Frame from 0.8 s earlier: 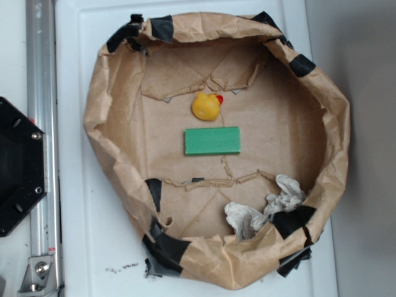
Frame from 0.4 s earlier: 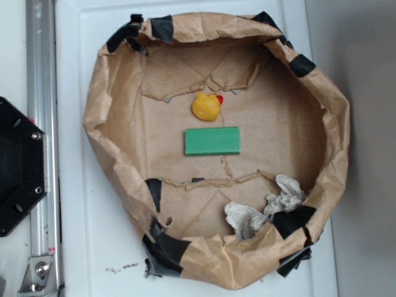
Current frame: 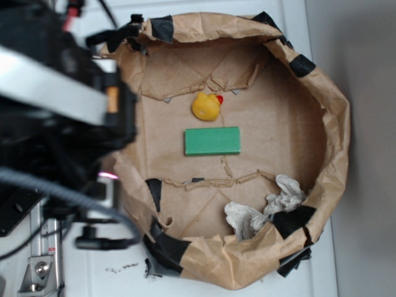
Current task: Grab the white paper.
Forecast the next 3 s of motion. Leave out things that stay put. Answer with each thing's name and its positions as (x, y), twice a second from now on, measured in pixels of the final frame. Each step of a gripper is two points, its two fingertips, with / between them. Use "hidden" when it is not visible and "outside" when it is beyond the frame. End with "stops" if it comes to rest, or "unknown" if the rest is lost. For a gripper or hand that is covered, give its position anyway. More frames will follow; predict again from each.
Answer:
crumpled white paper: (265, 208) (265, 208) (265, 208) (270, 205) (277, 174) (277, 135) (260, 104)
robot's right gripper: (105, 107)/(99, 191) (221, 118)/(211, 182) (252, 165)/(238, 222) (262, 212)/(244, 265) (272, 200)/(266, 228) (247, 141)/(247, 158) (202, 110)/(210, 128)

